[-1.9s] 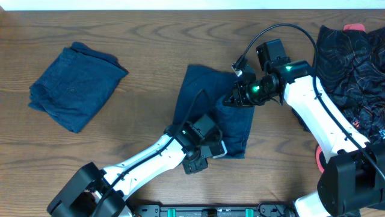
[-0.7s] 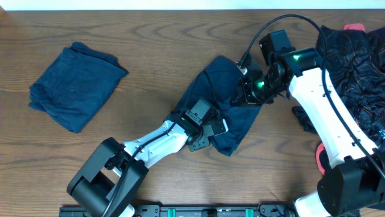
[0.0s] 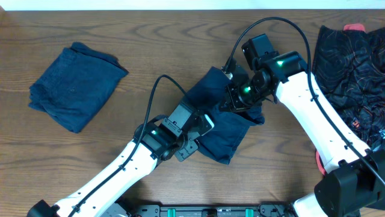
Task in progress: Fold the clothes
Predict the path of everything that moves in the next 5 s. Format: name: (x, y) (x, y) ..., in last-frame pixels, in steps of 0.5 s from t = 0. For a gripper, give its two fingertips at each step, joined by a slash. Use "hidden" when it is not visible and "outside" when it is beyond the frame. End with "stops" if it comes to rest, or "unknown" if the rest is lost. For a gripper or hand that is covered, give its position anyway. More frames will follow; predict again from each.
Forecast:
navy blue garment: (215, 117) (215, 118) (206, 125) (213, 125) (212, 127) (212, 128) (213, 128) (216, 124) (219, 121) (223, 118) (229, 108)
robot's left gripper: (185, 133)/(192, 144) (163, 109)/(176, 116) (152, 105)/(169, 111) (162, 99)/(180, 105) (173, 99)/(187, 105) (171, 127)/(184, 131) (173, 138)/(185, 142) (173, 97)/(192, 104) (181, 83)/(199, 91) (178, 92)/(196, 100) (176, 107)/(193, 113)
robot's right gripper: (221, 108)/(221, 108) (211, 118)/(211, 118) (211, 146)/(212, 146) (225, 109)/(230, 108) (231, 112)/(231, 112) (237, 119)/(239, 119) (235, 107)/(236, 107) (239, 86)/(251, 83) (229, 127)/(241, 125) (235, 145)/(245, 144) (252, 106)/(264, 106)

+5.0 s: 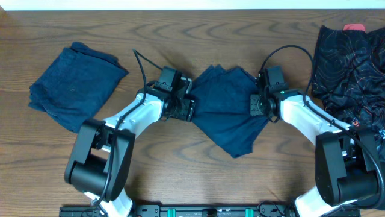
navy blue garment: (229, 108) (229, 110) (229, 110) (225, 105) (219, 97) (172, 60) (114, 45) (88, 51) (83, 69) (78, 88) (74, 95)
robot's left gripper: (176, 107)/(193, 113) (180, 66)/(204, 80) (192, 66)/(212, 80) (207, 83)/(224, 96) (219, 94)/(220, 95) (158, 44)/(159, 44) (91, 23)/(92, 23) (70, 46)/(71, 46) (48, 77)/(48, 76) (26, 107)/(41, 91) (37, 103)/(53, 87)
robot's right gripper: (252, 106)/(264, 106) (255, 93)/(273, 92) (256, 104)/(276, 104) (255, 104)/(276, 104) (256, 105)/(275, 105) (259, 104)/(278, 105) stops

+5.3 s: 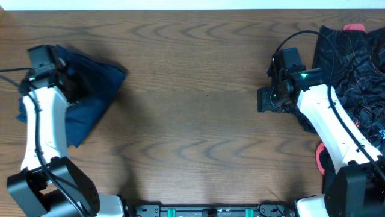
navy blue garment: (72, 95) (68, 93) (63, 89) stops
robot's left gripper: (74, 97)/(87, 90) (105, 111)/(112, 109) (95, 93)/(104, 89) (104, 89)/(122, 86) (105, 101)/(136, 99) (88, 118)/(125, 116) stops
robot's right gripper: (260, 104)/(279, 105) (259, 104)/(279, 105) (259, 105)/(279, 105) (255, 93)/(279, 94) (271, 74)/(302, 78) (291, 100)/(327, 107) (283, 121)/(317, 127) (292, 104)/(330, 104) (288, 116)/(324, 116) (285, 121)/(320, 120) (285, 121)/(320, 120)

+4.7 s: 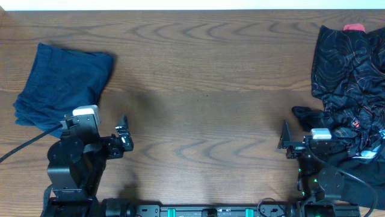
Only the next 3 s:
robot's left gripper: (88, 119)/(125, 117) (88, 119)/(125, 117) (89, 136)/(125, 133) (91, 127)/(124, 122) (94, 125)/(126, 121) stops

